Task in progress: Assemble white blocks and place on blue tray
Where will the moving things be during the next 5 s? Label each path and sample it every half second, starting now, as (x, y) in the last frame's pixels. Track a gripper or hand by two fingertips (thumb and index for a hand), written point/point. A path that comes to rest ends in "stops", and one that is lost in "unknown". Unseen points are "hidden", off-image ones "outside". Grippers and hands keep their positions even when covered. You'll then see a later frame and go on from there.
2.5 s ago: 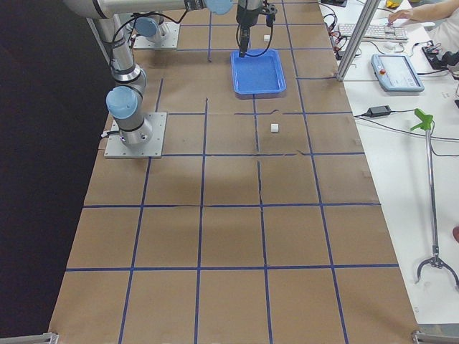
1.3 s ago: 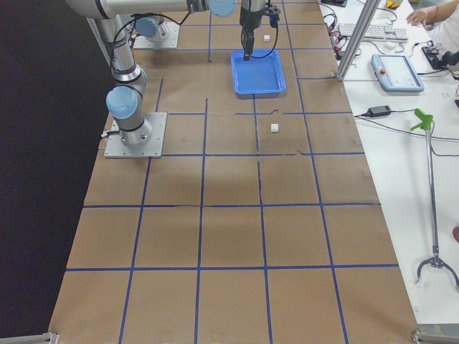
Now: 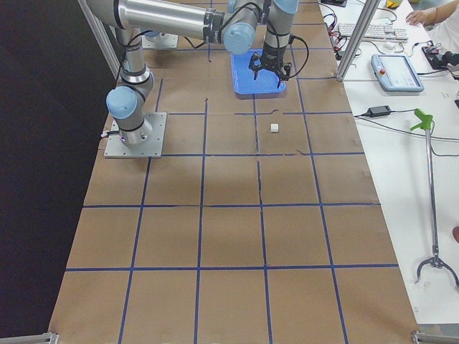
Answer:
small white block: hidden hidden (267, 38) (267, 38) (265, 43) (263, 52) (259, 59) (256, 67) hidden hidden hidden
robot's left gripper: (258, 1)/(259, 10) (265, 23)/(266, 32) (266, 31)/(266, 40) (266, 35)/(266, 39) (268, 34)/(268, 37) (265, 49)/(261, 53) (260, 61)/(254, 62) (258, 68)/(252, 69) (258, 69)/(252, 69) (267, 47)/(250, 49) (263, 10)/(246, 15)
robot's right gripper: (260, 82)/(282, 87) (271, 96)/(292, 94) (275, 112)/(295, 110) (270, 120)/(289, 119) (264, 124)/(283, 123) (262, 126)/(280, 125) (266, 127)/(279, 126) (271, 127)/(278, 127) (275, 117)/(283, 117) (270, 100)/(278, 100) (263, 79)/(270, 79)

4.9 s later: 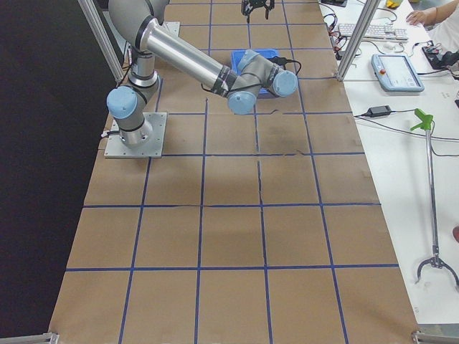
human hand: (409, 19)/(407, 22) (409, 18)/(407, 22) (409, 18)/(408, 22) (411, 17)/(409, 21) (414, 12)/(412, 19) (417, 9)/(414, 15) stops
robot's left gripper: (266, 20)/(249, 23) outside outside outside stops
robot's right gripper: (264, 84)/(272, 84) (260, 66)/(267, 65) (257, 63)/(264, 63) (257, 69)/(263, 69) (255, 72)/(261, 71) stops

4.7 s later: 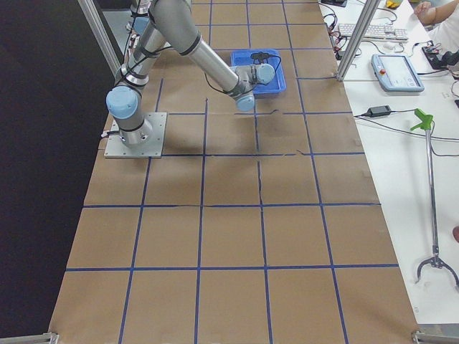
robot's right gripper: (252, 73)/(258, 73) (252, 73)/(258, 72) (252, 72)/(258, 72) (252, 73)/(258, 72) (252, 72)/(258, 72) (252, 73)/(258, 73) (251, 73)/(260, 73) (252, 70)/(267, 71) (258, 67)/(275, 71) (256, 65)/(272, 72) (257, 61)/(270, 72)

